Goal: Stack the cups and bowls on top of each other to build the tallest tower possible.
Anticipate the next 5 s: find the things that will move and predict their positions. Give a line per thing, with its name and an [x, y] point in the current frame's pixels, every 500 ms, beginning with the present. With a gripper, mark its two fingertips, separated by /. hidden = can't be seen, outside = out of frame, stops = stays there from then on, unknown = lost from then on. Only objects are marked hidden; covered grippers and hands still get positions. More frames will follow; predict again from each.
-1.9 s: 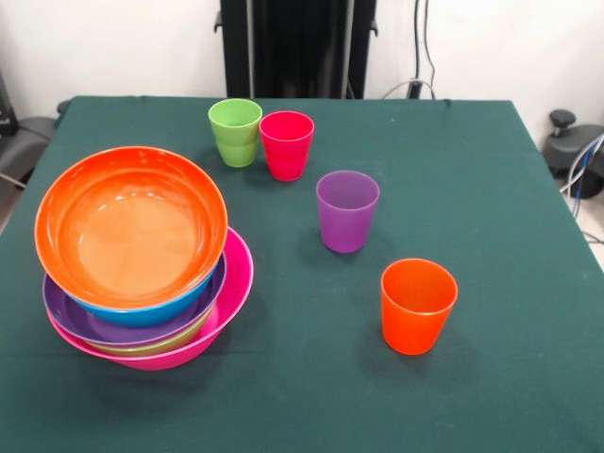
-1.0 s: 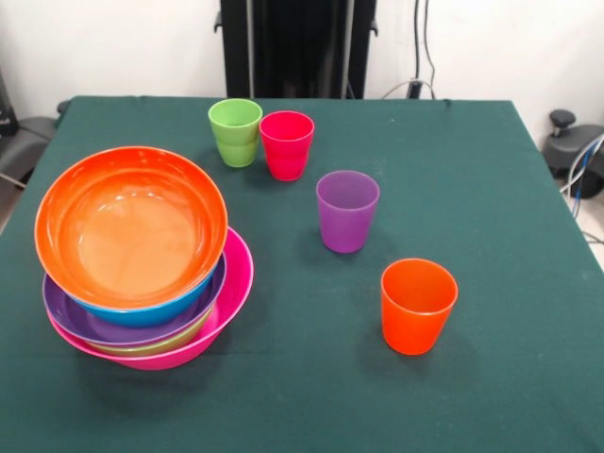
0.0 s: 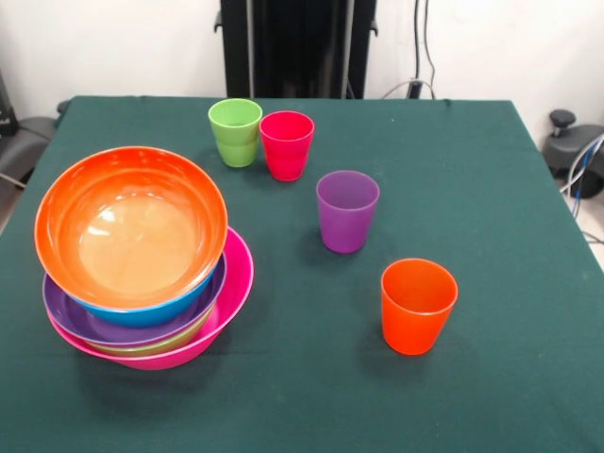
gripper: outside [298, 29]/[249, 22] [372, 129]/[329, 122] [339, 226]/[303, 219] [300, 227]/[268, 218] [288, 211]/[254, 201] [291, 182]/[254, 171] [344, 177]/[304, 167] [364, 177]/[324, 167] [354, 188]/[316, 178] [344, 199]/[308, 189]

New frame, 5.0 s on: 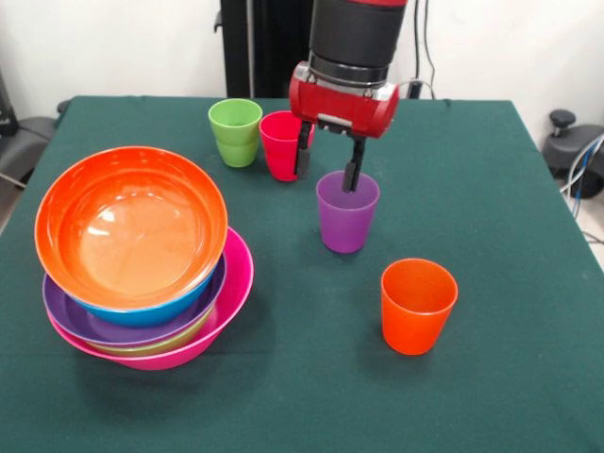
gripper: [344, 199]/[308, 189] [325, 211]/[292, 200] [318, 229]/[286, 218] [326, 231]/[294, 221] [331, 216]/[298, 205] [339, 189]/[304, 177] [366, 164]/[329, 154] [388, 161]/[352, 152] [382, 173]/[347, 164] [370, 186]/[337, 176] [361, 200]/[329, 190]

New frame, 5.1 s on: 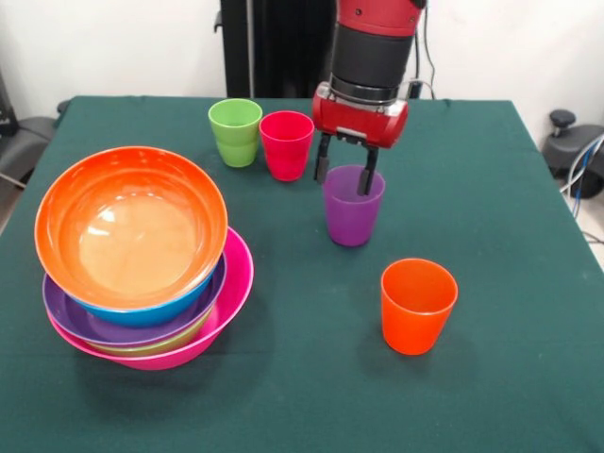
purple plastic cup: [353, 206] [340, 203] [336, 201] [353, 207] [356, 208] [357, 208] [355, 207] [348, 206] [344, 206] stops
gripper: [359, 203]/[327, 193] [340, 209]/[309, 199] [333, 210]/[302, 200] [334, 209]/[303, 199] [337, 205]/[305, 195] [351, 204]/[319, 194] [359, 208]/[327, 199] [349, 213]/[317, 203] [344, 214]/[312, 203] stops

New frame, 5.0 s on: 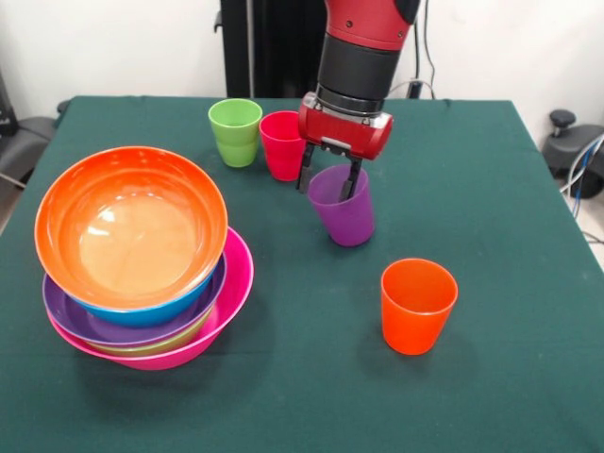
purple plastic cup: [342, 205] [346, 207] [348, 206] [351, 206] [354, 206] stops
gripper: [341, 213]/[309, 203] [315, 207]/[315, 207] [316, 206]/[316, 206] [320, 208]/[320, 208] [328, 204]/[328, 204] [337, 186]/[337, 186] [349, 164]/[349, 164] [349, 164]/[349, 164] [339, 172]/[339, 172] [306, 201]/[306, 201] [303, 209]/[303, 209]

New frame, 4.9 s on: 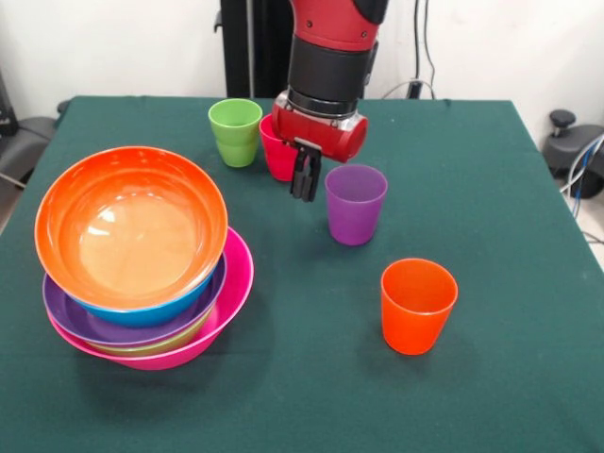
gripper: [303, 208]/[303, 208] [303, 210]/[303, 210] [304, 194]/[304, 194] [305, 156]/[305, 156] [309, 154]/[309, 154] [312, 155]/[312, 155] [323, 155]/[323, 155] [329, 157]/[329, 157] [344, 166]/[313, 156] [345, 166]/[312, 156] [345, 182]/[314, 171]

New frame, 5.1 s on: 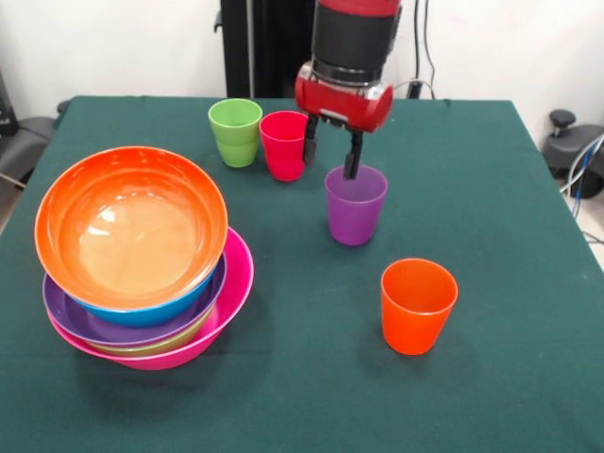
purple plastic cup: [356, 205] [356, 205] [346, 193] [346, 193] [348, 194] [354, 199] [351, 200] [348, 200] [348, 195] [354, 147] [366, 28]
gripper: [345, 187]/[315, 176] [344, 196]/[316, 185] [339, 206]/[312, 195] [337, 207]/[311, 196] [337, 207]/[311, 196] [337, 207]/[310, 196] [335, 205]/[309, 195] [322, 199]/[322, 199] [322, 199]/[322, 199] [326, 135]/[326, 135] [336, 6]/[336, 6]

